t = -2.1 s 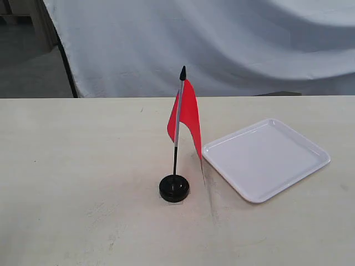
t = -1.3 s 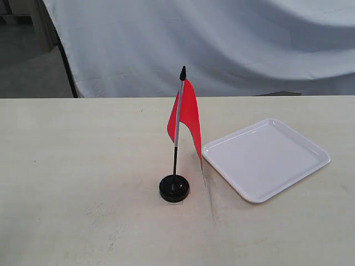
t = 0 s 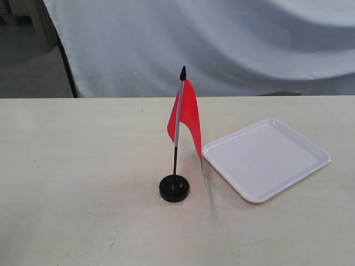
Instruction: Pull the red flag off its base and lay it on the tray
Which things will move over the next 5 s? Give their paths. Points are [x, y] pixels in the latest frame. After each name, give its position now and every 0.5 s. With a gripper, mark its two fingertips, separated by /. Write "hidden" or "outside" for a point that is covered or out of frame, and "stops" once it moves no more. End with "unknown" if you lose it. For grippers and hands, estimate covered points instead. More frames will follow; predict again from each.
red flag on a pole: [185, 116] [185, 116] [185, 116] [185, 116] [185, 116] [185, 116] [184, 116] [183, 118] [177, 121] [181, 105] [214, 96]
robot's right gripper: outside outside outside [298, 128]/[325, 129] [213, 150]/[246, 139] [178, 145]/[209, 131] [168, 136]/[198, 122] [168, 132]/[191, 122] [167, 133]/[170, 132] [175, 102]/[178, 100] [217, 97]/[219, 94]

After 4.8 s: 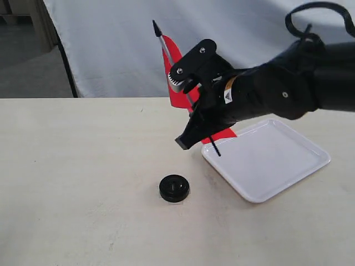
red flag on a pole: [190, 92] [245, 102] [274, 115] [267, 134] [265, 145] [265, 140] stops
robot's right gripper: [192, 97]/[194, 95] [263, 101]/[264, 98] [288, 111]/[288, 108] [280, 131]/[280, 128] [280, 142]/[277, 129] [282, 151]/[281, 126] [292, 137]/[296, 123] [285, 153]/[285, 153] [299, 153]/[299, 153] [310, 131]/[310, 131] outside

